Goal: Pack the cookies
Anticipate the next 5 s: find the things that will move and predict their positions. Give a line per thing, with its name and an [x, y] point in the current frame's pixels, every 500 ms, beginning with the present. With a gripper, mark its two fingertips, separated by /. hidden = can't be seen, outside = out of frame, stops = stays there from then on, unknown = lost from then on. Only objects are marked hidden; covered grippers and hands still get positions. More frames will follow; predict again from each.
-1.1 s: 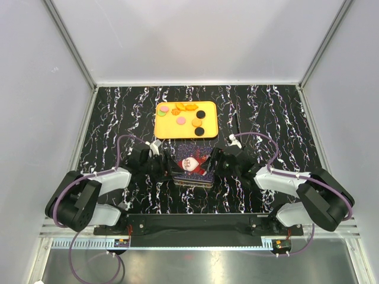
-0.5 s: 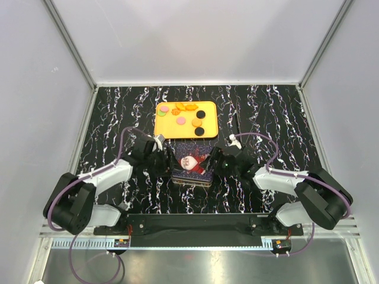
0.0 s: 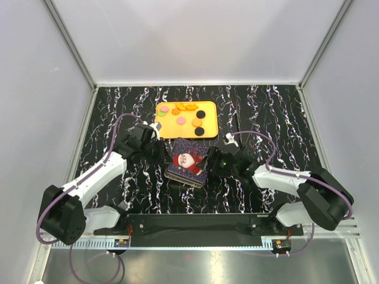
Santa cookie tin with lid: [188, 162] [191, 165] [190, 165] [190, 165] [191, 165] [195, 164] stops
robot's left gripper: [169, 161]/[171, 161] [170, 166]/[171, 166] [162, 167]/[168, 166] [178, 152]/[179, 152] [188, 166]/[188, 166] [193, 167]/[193, 167] [193, 163]/[193, 163] [191, 173]/[191, 173] [190, 174]/[190, 174] [184, 154]/[189, 153] [157, 148]/[173, 147]
robot's right gripper: [198, 166]/[211, 170] [199, 168]/[212, 172] [199, 168]/[212, 172] [198, 169]/[212, 172] [199, 168]/[212, 172] [202, 165]/[215, 169] [203, 164]/[216, 168] [202, 165]/[215, 168] [202, 164]/[215, 168] [208, 165]/[223, 169] [224, 138]/[242, 141]

